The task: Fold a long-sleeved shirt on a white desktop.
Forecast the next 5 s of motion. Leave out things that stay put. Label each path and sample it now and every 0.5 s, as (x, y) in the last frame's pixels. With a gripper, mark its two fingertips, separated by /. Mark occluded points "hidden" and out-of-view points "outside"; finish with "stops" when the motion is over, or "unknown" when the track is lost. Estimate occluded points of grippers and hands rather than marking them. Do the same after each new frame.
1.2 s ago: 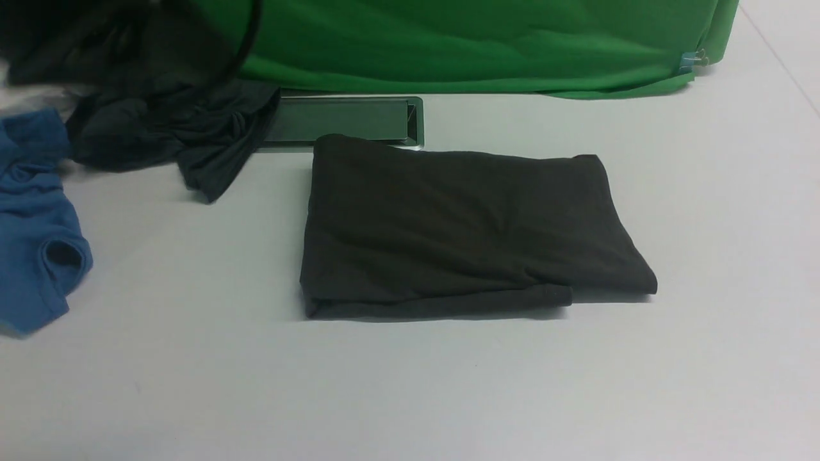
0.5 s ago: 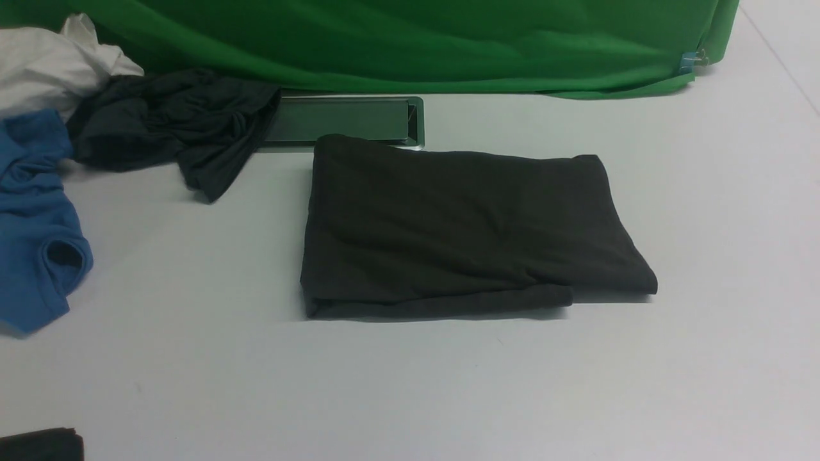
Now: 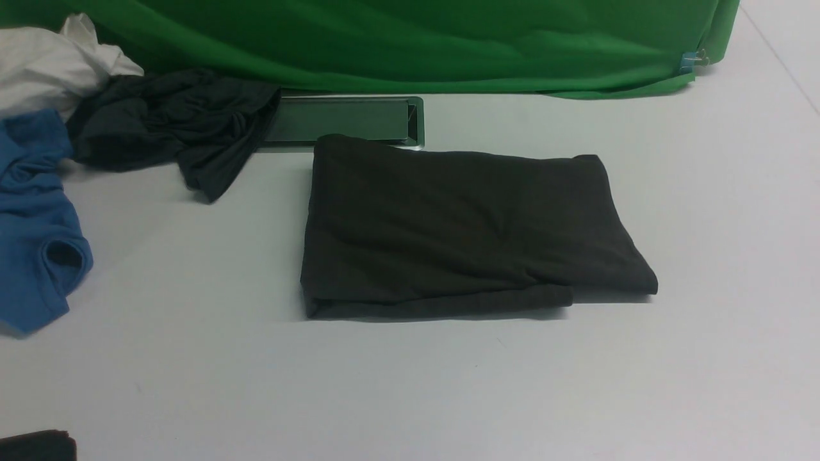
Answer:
robot's left gripper: (53, 460)/(55, 460) outside (22, 376)/(25, 376) (44, 394)/(46, 394) stops

